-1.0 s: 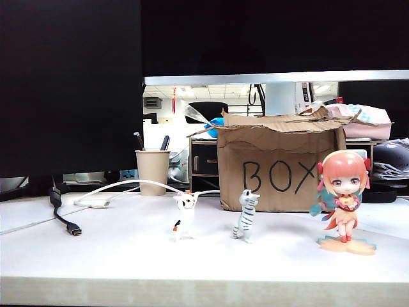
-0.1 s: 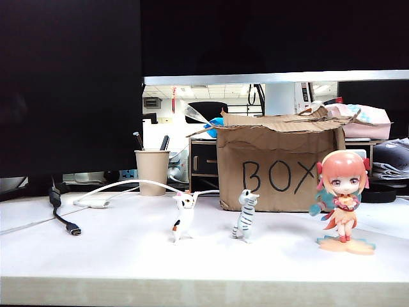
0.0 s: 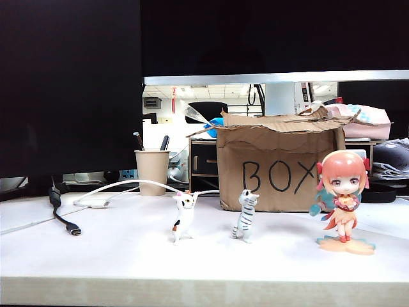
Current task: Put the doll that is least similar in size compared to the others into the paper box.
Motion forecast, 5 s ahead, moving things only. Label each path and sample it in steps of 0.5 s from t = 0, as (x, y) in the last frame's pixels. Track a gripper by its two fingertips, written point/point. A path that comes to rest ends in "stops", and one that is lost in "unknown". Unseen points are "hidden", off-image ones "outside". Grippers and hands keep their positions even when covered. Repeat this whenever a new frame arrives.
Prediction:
pink-haired girl doll: (344, 202) (344, 202) (344, 202) (344, 202) (344, 202) (344, 202) (344, 202) (345, 200) (338, 168) (316, 62) (287, 53)
robot's left gripper: (37, 149)/(37, 149) (36, 180)/(36, 180) (36, 180)/(36, 180) (36, 180)/(36, 180) (36, 180)/(36, 180) (36, 180)/(36, 180) (36, 180)/(36, 180) (36, 180)/(36, 180) (36, 180)/(36, 180) (36, 179)/(36, 179) (18, 89)/(18, 89)
robot's right gripper: outside outside outside (380, 109)/(403, 118) (334, 168)/(374, 169) (313, 188)/(353, 186) (318, 199)/(358, 193) (330, 197)/(350, 194) (334, 179)/(352, 177) (306, 53)/(324, 58) (276, 39)/(294, 40)

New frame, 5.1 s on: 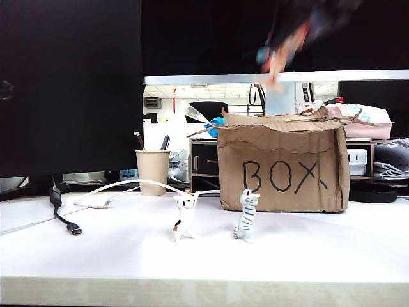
pink-haired girl doll: (282, 54) (273, 100) hidden hidden hidden hidden hidden hidden hidden hidden hidden
robot's left gripper: (13, 92)/(13, 92) (2, 98)/(2, 98) outside outside outside outside stops
robot's right gripper: (272, 52)/(290, 53) (262, 101)/(280, 98) (271, 85)/(286, 83) outside outside outside outside outside outside outside outside

